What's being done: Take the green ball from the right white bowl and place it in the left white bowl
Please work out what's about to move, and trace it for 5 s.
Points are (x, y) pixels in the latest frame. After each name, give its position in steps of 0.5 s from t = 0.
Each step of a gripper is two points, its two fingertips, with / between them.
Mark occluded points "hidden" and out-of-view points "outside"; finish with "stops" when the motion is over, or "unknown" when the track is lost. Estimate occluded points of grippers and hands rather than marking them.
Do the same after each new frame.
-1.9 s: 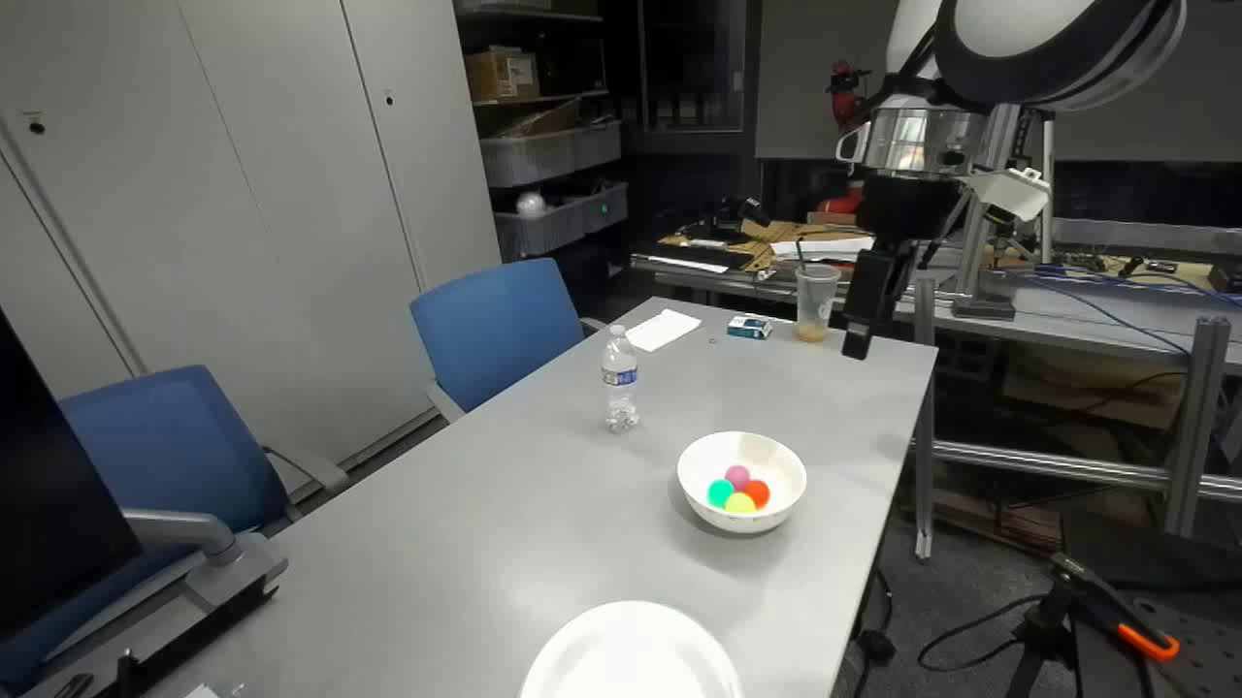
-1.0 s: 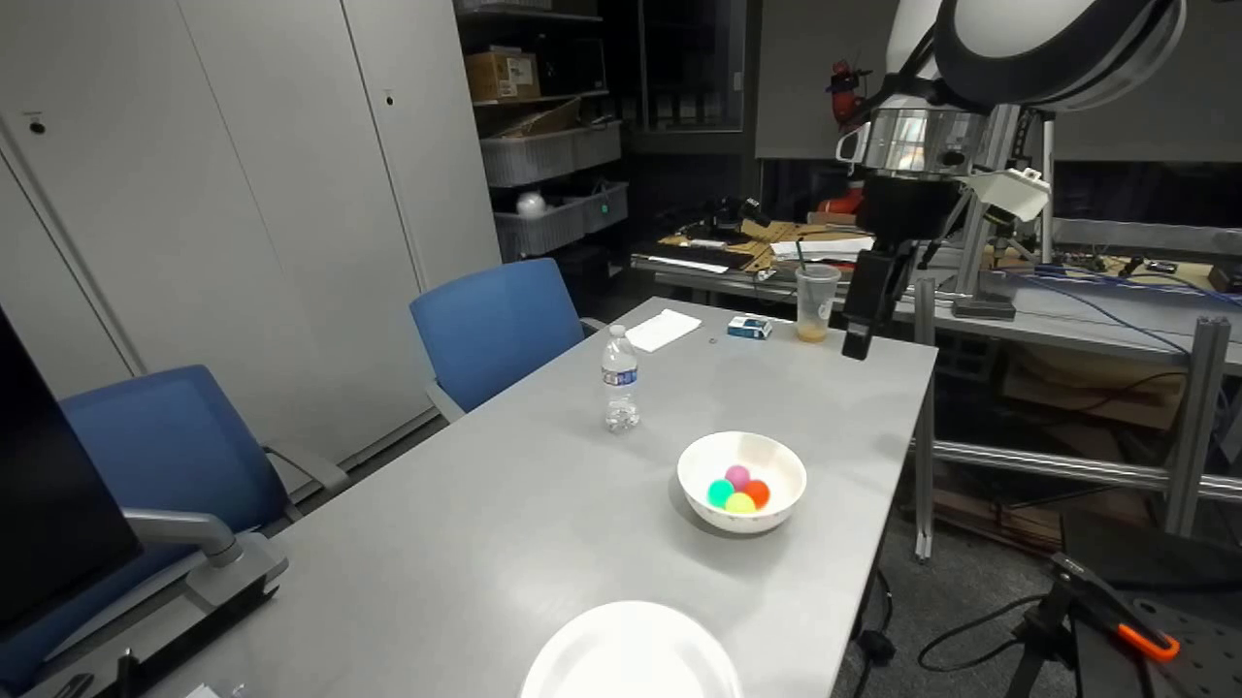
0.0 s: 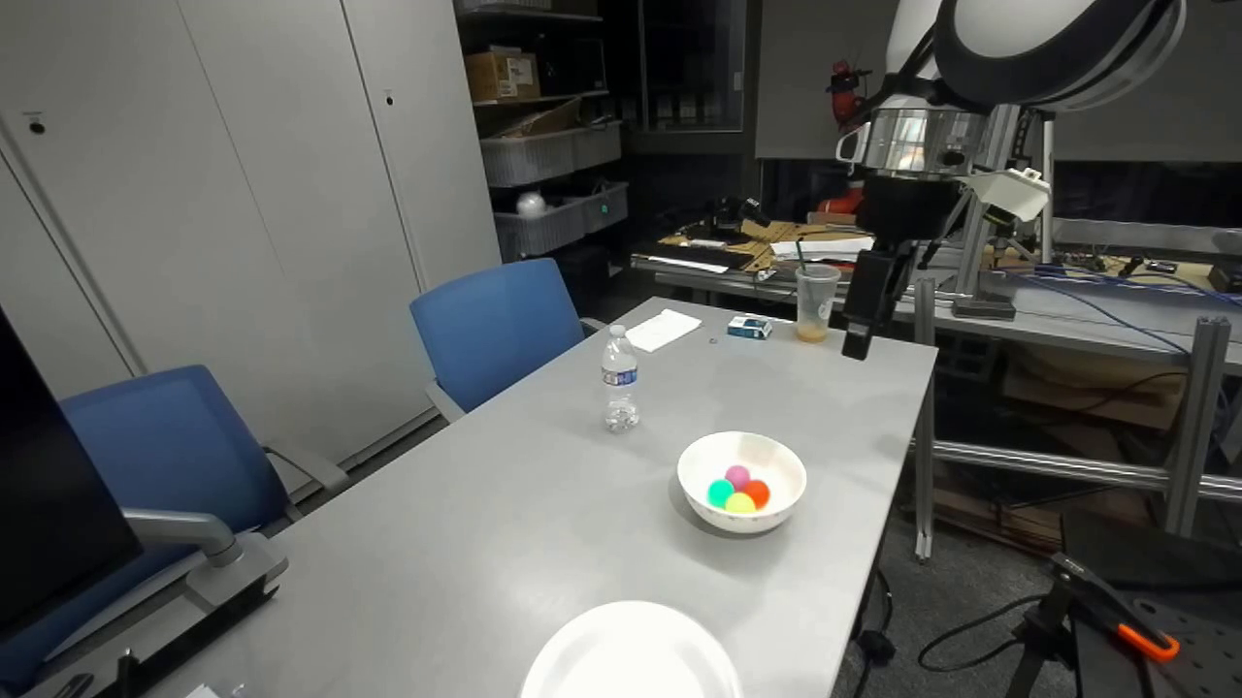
gripper: (878, 332)/(856, 355) (878, 332)/(856, 355) (878, 332)/(856, 355) (878, 332)/(856, 355) (878, 332)/(856, 355) (878, 332)/(856, 355) (878, 332)/(856, 355) (877, 333)/(856, 357) (856, 344)/(835, 372) (823, 353)/(799, 384) (816, 357)/(792, 389)

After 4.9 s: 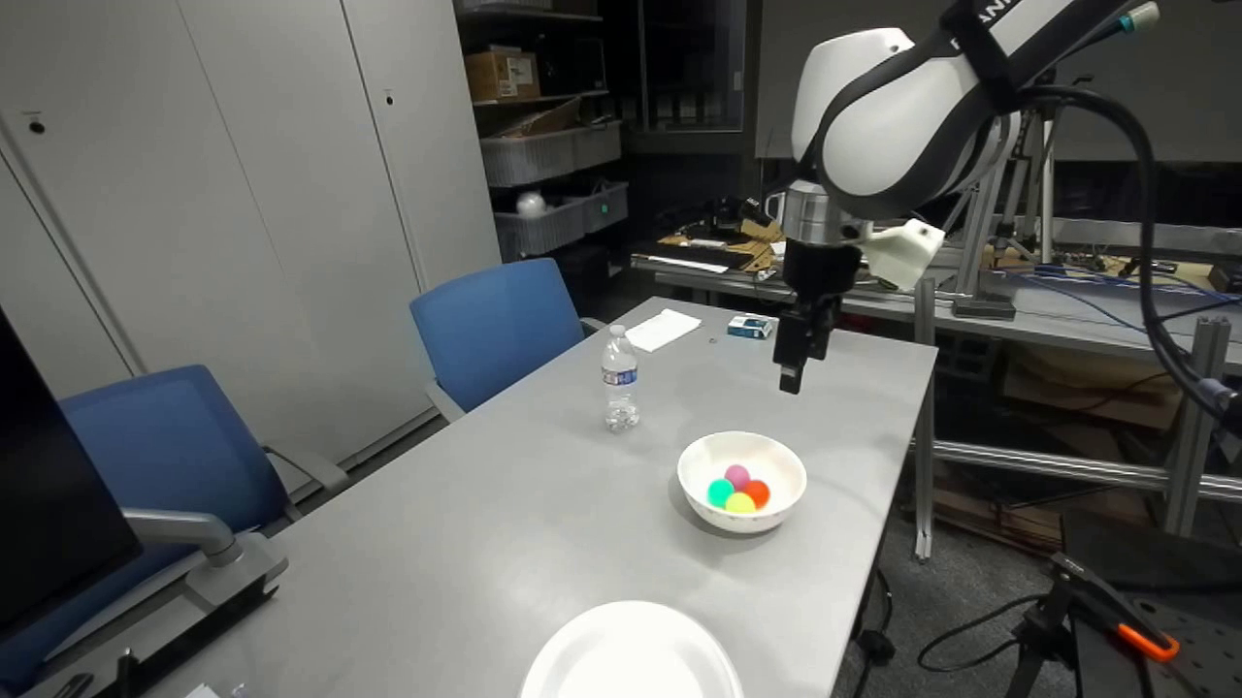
gripper: (816, 358)/(792, 389) (815, 364)/(791, 397) (792, 408)/(759, 439) (768, 431)/(734, 461) (756, 447)/(723, 476) (746, 469)/(717, 501) stops

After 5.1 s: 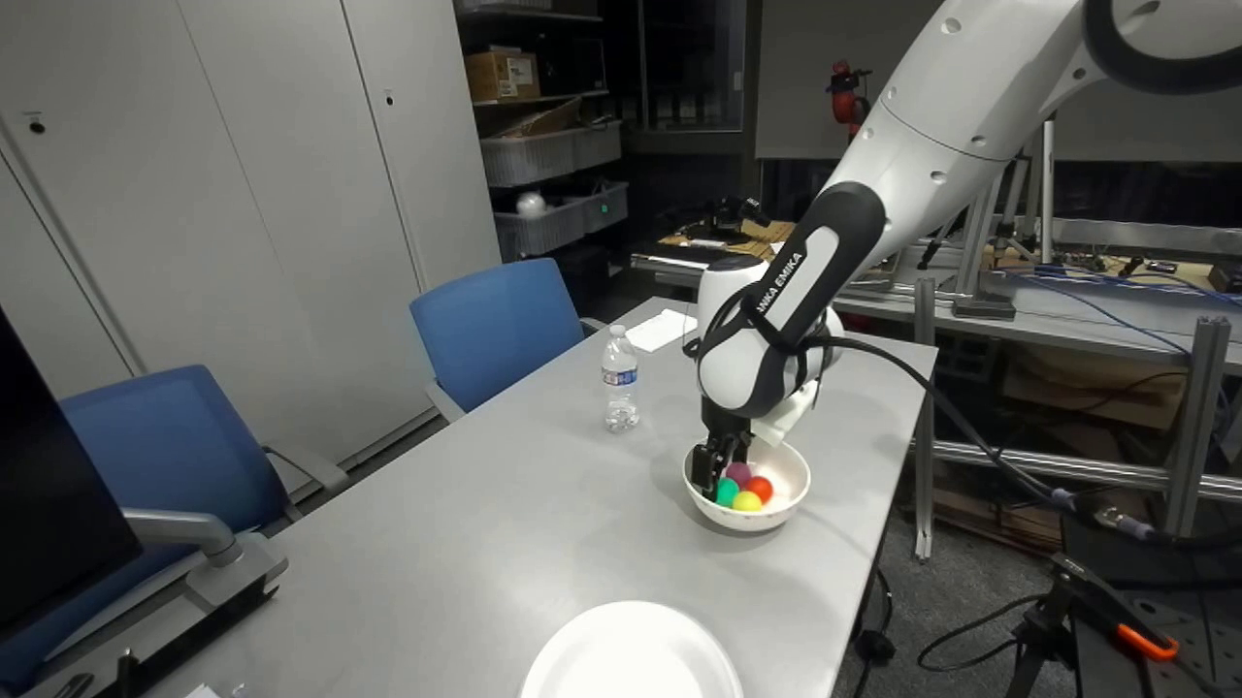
pink ball: (737, 475) (753, 479) (757, 477) (761, 476) (765, 475) (767, 475) (767, 475) (766, 475) (764, 477) (762, 477) (751, 479)
gripper: (740, 465)/(713, 498) (737, 476)/(720, 496) (742, 474)/(721, 498) (751, 474)/(722, 507) (747, 483)/(724, 508) (751, 477)/(722, 510) (750, 479)/(723, 509) (747, 483)/(725, 509) stops

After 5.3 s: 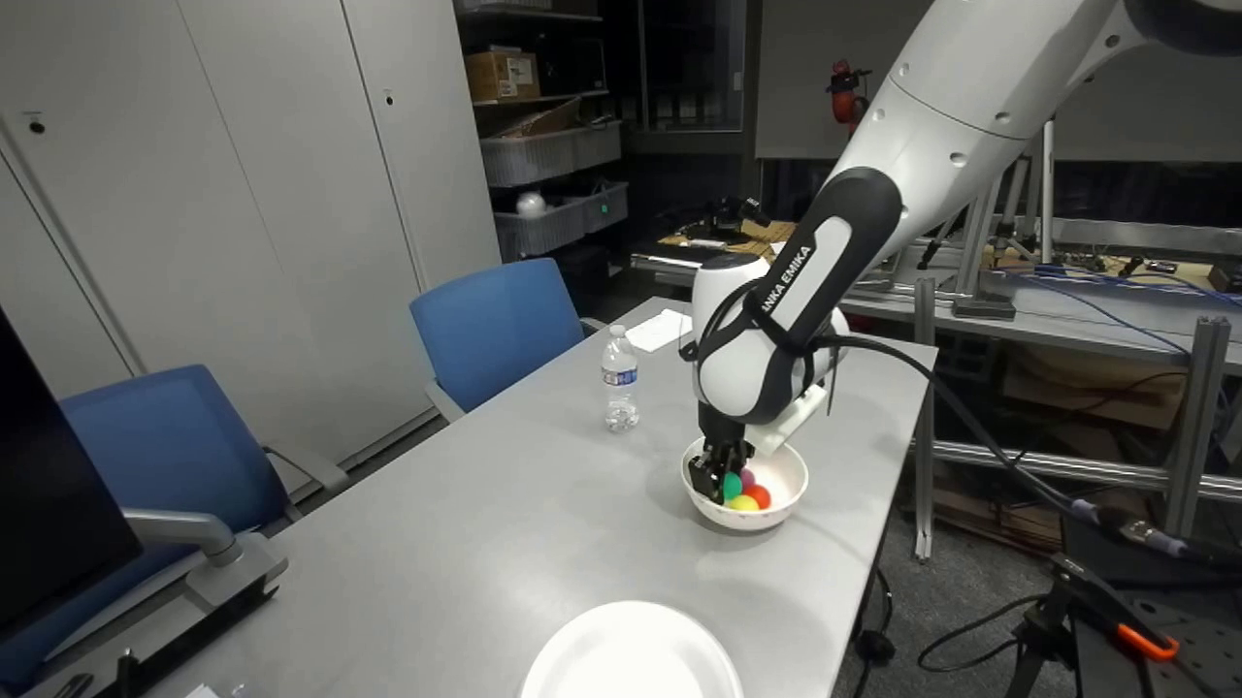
green ball: (728, 485) (720, 472) (706, 510) (695, 574) (697, 640) (674, 659) (670, 672) (671, 682) stops
gripper: (734, 488)/(719, 503) (724, 470)/(710, 487) (707, 508)/(695, 530) (695, 571)/(684, 598) (697, 635)/(689, 668) (670, 658)/(663, 691) (667, 634)/outside (663, 597)/(646, 668) (690, 530)/(673, 595) (741, 467)/(722, 524) (790, 417)/(767, 466)

